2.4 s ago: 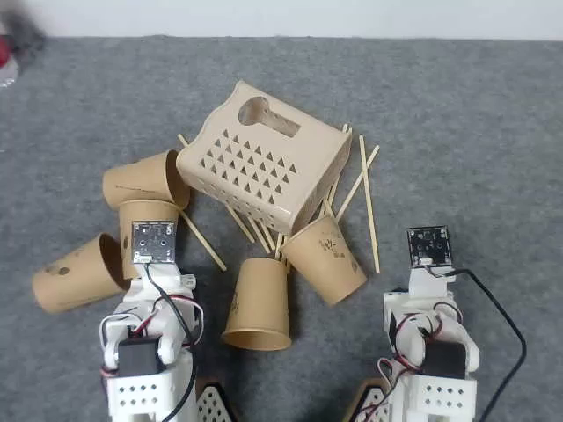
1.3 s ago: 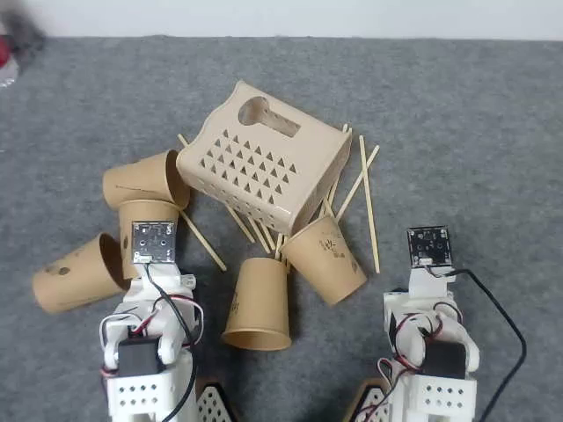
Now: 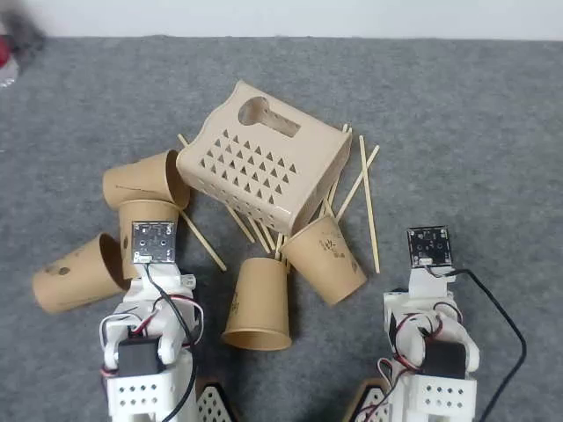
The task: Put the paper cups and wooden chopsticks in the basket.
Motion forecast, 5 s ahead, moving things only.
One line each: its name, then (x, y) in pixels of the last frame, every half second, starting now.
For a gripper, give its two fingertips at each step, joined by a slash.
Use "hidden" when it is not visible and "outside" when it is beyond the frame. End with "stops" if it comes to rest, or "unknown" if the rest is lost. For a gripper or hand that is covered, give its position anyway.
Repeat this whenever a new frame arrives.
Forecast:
beige plastic basket: (265, 158) (265, 158) (265, 158) (265, 158) (265, 158) (265, 158) (265, 158) (265, 158) (261, 160) (259, 165) (257, 169)
left gripper: (157, 283)/(165, 283) (157, 283)/(165, 283) (166, 276)/(176, 277) (174, 271)/(184, 273) stops
right gripper: (417, 288)/(426, 288) (417, 288)/(426, 288) (418, 283)/(428, 283) (421, 253)/(442, 248) (424, 213)/(460, 200) (345, 140)/(375, 123) (275, 110)/(300, 93) (262, 125)/(287, 105) (262, 121)/(286, 102) (262, 126)/(284, 106) (262, 130)/(282, 111)

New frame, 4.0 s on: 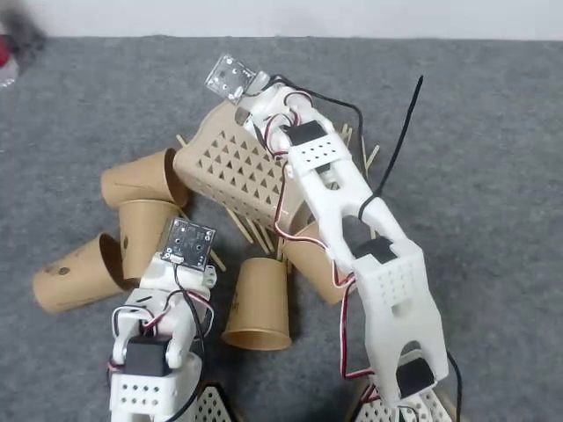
beige plastic basket: (261, 160) (259, 165) (257, 169) (254, 174) (259, 175) (291, 133) (440, 109) (461, 130) (440, 101) (405, 64) (365, 106)
brown paper cup: (325, 260) (324, 262) (323, 264) (323, 266) (329, 273) stops
left gripper: (176, 271)/(186, 273) (176, 271)/(186, 273) (176, 271)/(186, 273) (176, 271)/(186, 273) (176, 271)/(186, 273) (176, 271)/(186, 273) (176, 271)/(186, 273) (175, 233)/(201, 229) (158, 151)/(196, 151) (207, 88)/(248, 94) (221, 59)/(261, 65)
right gripper: (262, 121)/(286, 102) (262, 126)/(284, 106) (262, 130)/(282, 111) (263, 135)/(279, 116) (264, 134)/(277, 119) (310, 75)/(324, 62) (504, 56)/(517, 45) (548, 78)/(561, 66) (525, 34)/(552, 23) (453, 15)/(483, 8) (418, 67)/(449, 61)

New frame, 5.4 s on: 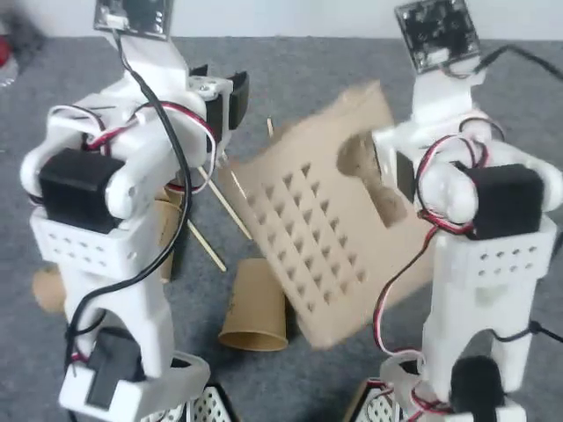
beige plastic basket: (341, 214) (349, 178) (376, 152) (388, 146) (407, 133) (404, 144) (427, 169) (427, 159) (426, 152) (439, 161) (438, 162)
wooden chopstick: hidden hidden (369, 204) (369, 204) (369, 204) (369, 204) (369, 204) (343, 203) (330, 204) stops
left gripper: (208, 66)/(247, 73) (224, 78)/(268, 85) (247, 74)/(289, 77) (298, 93)/(339, 97) (324, 110)/(353, 117) (348, 121)/(366, 127) (387, 147)/(402, 150) (398, 145)/(409, 149) (400, 142)/(411, 146) (416, 151)/(428, 156) (416, 144)/(440, 151)
right gripper: (387, 154)/(418, 141) (401, 131)/(420, 114) (448, 120)/(473, 94) (456, 114)/(483, 88) (461, 116)/(489, 88) (467, 134)/(485, 129) (495, 170)/(510, 174) (481, 199)/(517, 198) (481, 202)/(529, 201) (510, 204)/(553, 212) (519, 209)/(561, 219)

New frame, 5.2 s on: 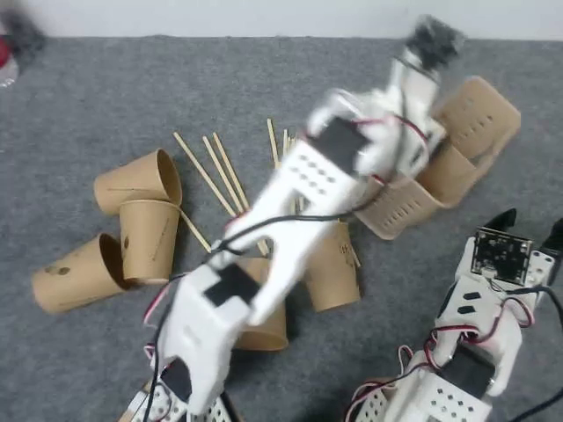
beige plastic basket: (433, 159) (417, 149) stops
brown paper cup: (326, 266) (326, 266) (326, 266) (326, 266) (326, 266) (326, 267) (333, 279) (348, 149) (403, 102) (467, 84) (471, 88)
left gripper: (409, 136)/(442, 143) (352, 81)/(391, 84) (198, 88)/(238, 89) (139, 173)/(179, 173) (97, 248)/(133, 238) (89, 263)/(124, 251) stops
right gripper: (515, 209)/(561, 218) (499, 207)/(545, 213) (423, 201)/(471, 188) (341, 205)/(367, 177) (317, 233)/(326, 196) (316, 245)/(319, 209) (324, 255)/(323, 231) (359, 150)/(364, 133) (409, 110)/(417, 96) (460, 93)/(471, 82) (456, 103)/(471, 88)

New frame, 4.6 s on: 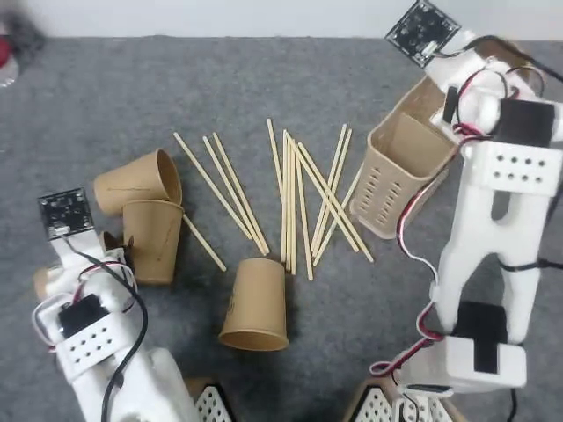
brown paper cup: (479, 81) (468, 90) (457, 99) (448, 107) stops
brown paper cup: (256, 306) (256, 306) (256, 306) (256, 306) (256, 306) (256, 305) (257, 304) (259, 304) (270, 267) (313, 194) (392, 149)
left gripper: (93, 264)/(128, 251) (93, 263)/(127, 250) (92, 261)/(127, 249) (85, 269)/(119, 256) (53, 312)/(79, 294) (38, 345)/(58, 325) (40, 369)/(55, 350) (53, 369)/(68, 349) (63, 363)/(83, 341) (62, 356)/(87, 332) (64, 354)/(90, 331)
right gripper: (471, 90)/(482, 79) (452, 106)/(469, 90) (433, 123)/(455, 101) (402, 162)/(426, 134) (325, 288)/(334, 252) (293, 337)/(298, 294) (283, 334)/(285, 287) (277, 324)/(279, 300) (286, 274)/(289, 262) (334, 197)/(340, 186) (412, 145)/(420, 135)

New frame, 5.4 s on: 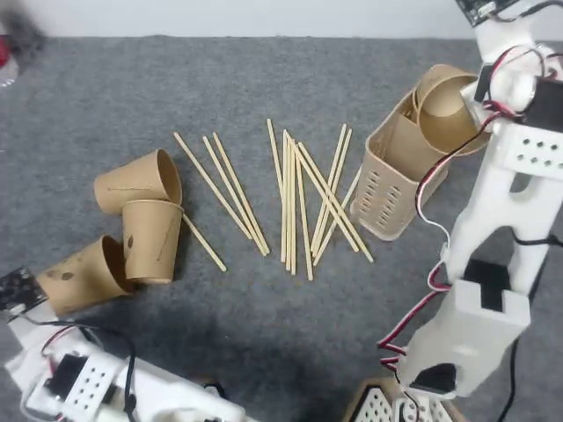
brown paper cup: (455, 113) (457, 100) (450, 100) hidden (449, 103) stops
brown paper cup: (140, 185) (140, 185) (140, 185) (140, 185) (140, 185) (140, 185) (117, 196) (94, 201) (63, 216) (90, 147) (238, 64)
brown paper cup: (151, 241) (151, 241) (151, 241) (151, 241) (151, 241) (151, 241) (147, 250) stops
left gripper: (65, 353)/(91, 331) (64, 353)/(91, 331) (57, 298)/(89, 278) (72, 198)/(111, 186) (130, 154)/(172, 153) (132, 164)/(167, 156) (126, 176)/(144, 171) (80, 186)/(94, 180) (35, 205)/(46, 200) (60, 147)/(71, 143) (198, 67)/(210, 68)
right gripper: (473, 104)/(484, 95) (473, 91)/(491, 80) (446, 103)/(476, 89) (413, 155)/(443, 145) (396, 224)/(418, 216) (400, 233)/(422, 226) (394, 236)/(413, 229) (382, 243)/(401, 234) (379, 246)/(397, 237) (401, 236)/(419, 229) (467, 225)/(479, 226)

